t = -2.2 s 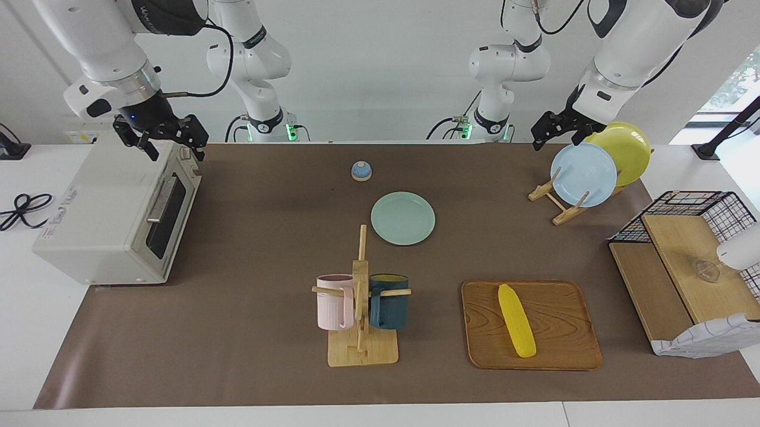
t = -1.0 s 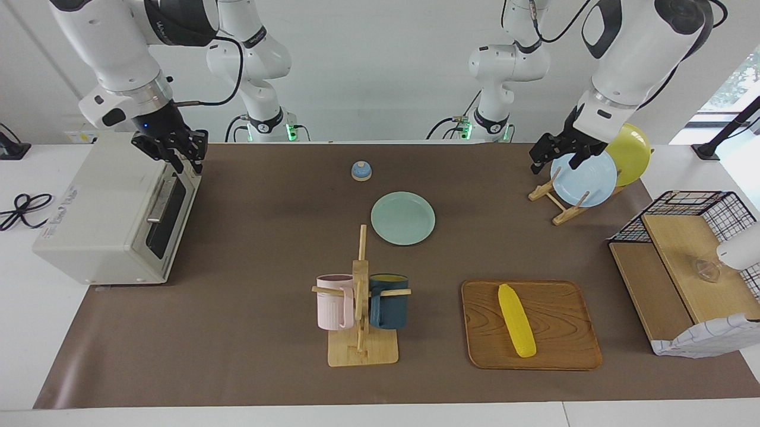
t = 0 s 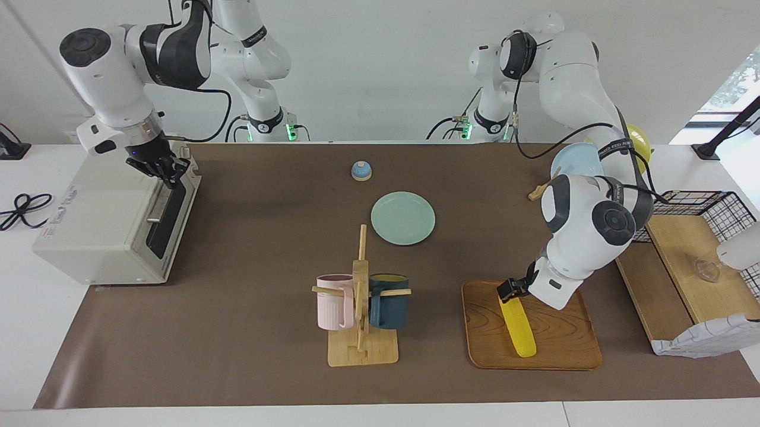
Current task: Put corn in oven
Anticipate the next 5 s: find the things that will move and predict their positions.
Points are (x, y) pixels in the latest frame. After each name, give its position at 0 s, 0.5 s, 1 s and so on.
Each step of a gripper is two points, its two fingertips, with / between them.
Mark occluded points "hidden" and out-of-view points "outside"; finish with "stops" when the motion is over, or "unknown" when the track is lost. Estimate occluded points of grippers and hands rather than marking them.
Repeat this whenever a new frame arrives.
yellow corn cob: (517, 320) (517, 320) (517, 320) (517, 320) (516, 319) (515, 280) (469, 222) (421, 204) (409, 207) (404, 211) (405, 214)
toaster oven glass door: (171, 219) (171, 219) (172, 219) (179, 220) (193, 225) (203, 230) stops
robot's left gripper: (507, 298)/(541, 293) (504, 315)/(537, 311) (502, 321)/(534, 317) (502, 323)/(534, 319) (508, 324)/(526, 321) (512, 293)/(530, 289) (460, 213)/(479, 210) (406, 205)/(424, 205) (394, 207)/(411, 207) (393, 208)/(409, 209) (387, 210)/(416, 211)
robot's right gripper: (172, 186)/(172, 186) (163, 191)/(163, 191) (162, 192)/(162, 192) (180, 199)/(180, 199) (221, 225)/(221, 225) (236, 239)/(236, 239) (240, 239)/(240, 239) (254, 241)/(254, 241) (245, 241)/(262, 242) (239, 238)/(270, 240) (242, 238)/(274, 239)

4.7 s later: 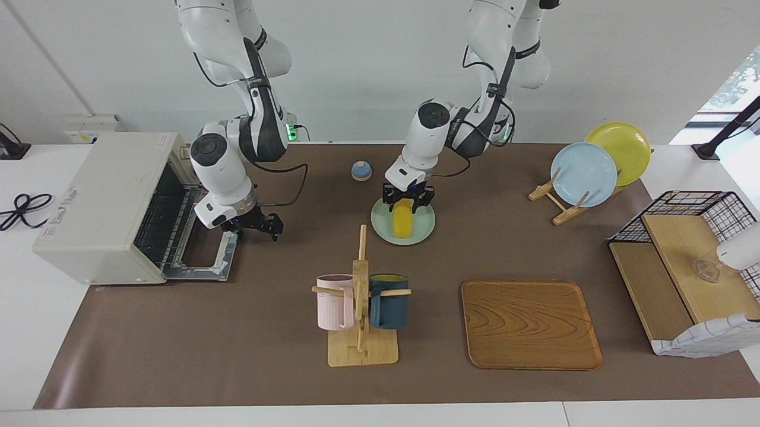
robot's left gripper: (391, 211)/(410, 212) (391, 210)/(421, 210) (456, 199)/(489, 196) (524, 174)/(559, 171) (523, 145)/(558, 141) (533, 155)/(569, 152) (533, 159)/(571, 157) (542, 160)/(580, 159) stops
robot's right gripper: (242, 238)/(274, 240) (242, 237)/(274, 239) (288, 215)/(323, 215) (340, 202)/(376, 201) (384, 203)/(417, 205) (401, 205)/(434, 206) (410, 209)/(442, 209) (416, 210)/(446, 210) (420, 220)/(449, 220) (420, 217)/(438, 218) (428, 220)/(433, 221)

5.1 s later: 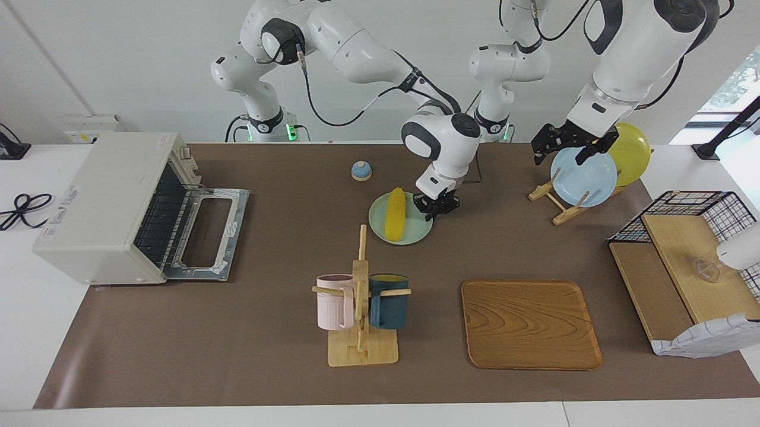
yellow corn cob: (395, 215) (364, 212) (291, 189) (223, 183) (178, 197) (170, 207) (154, 213) (149, 213) (156, 212) (166, 209) (167, 209)
light green plate: (400, 218) (374, 215) (303, 192) (235, 185) (187, 197) (175, 207) (160, 212) (156, 212) (159, 211) stops
robot's right gripper: (428, 220)/(432, 221) (405, 213)/(406, 213) (336, 189)/(337, 189) (270, 187)/(271, 187) (218, 197)/(220, 198) (208, 205)/(210, 205) (192, 208)/(194, 208) (187, 210)/(188, 210) (187, 210)/(196, 210) (203, 204)/(224, 204) (248, 209)/(250, 209)

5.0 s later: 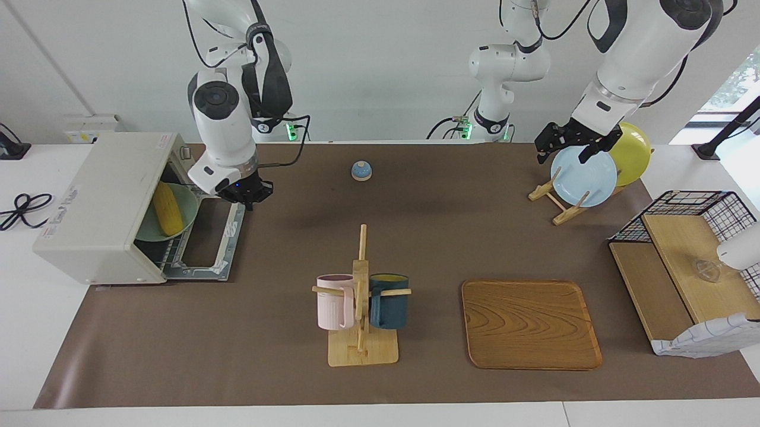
yellow corn cob: (167, 209) (167, 209) (167, 209) (167, 209) (157, 207) (145, 207) (140, 208) hidden hidden hidden hidden
light green plate: (165, 212) (165, 212) (165, 212) (165, 212) (154, 209) (142, 208) (137, 208) hidden hidden hidden hidden
toaster oven glass door: (207, 234) (207, 234) (207, 234) (206, 233) (198, 227) (185, 222) (176, 220) stops
robot's right gripper: (248, 209)/(250, 209) (256, 228)/(257, 228) (242, 237)/(243, 237) (241, 237)/(241, 237) (230, 225)/(230, 225) (194, 203)/(195, 203) (175, 197)/(175, 197) (171, 187)/(173, 187) (173, 173)/(194, 173) (166, 166)/(208, 165) (167, 167)/(210, 164)

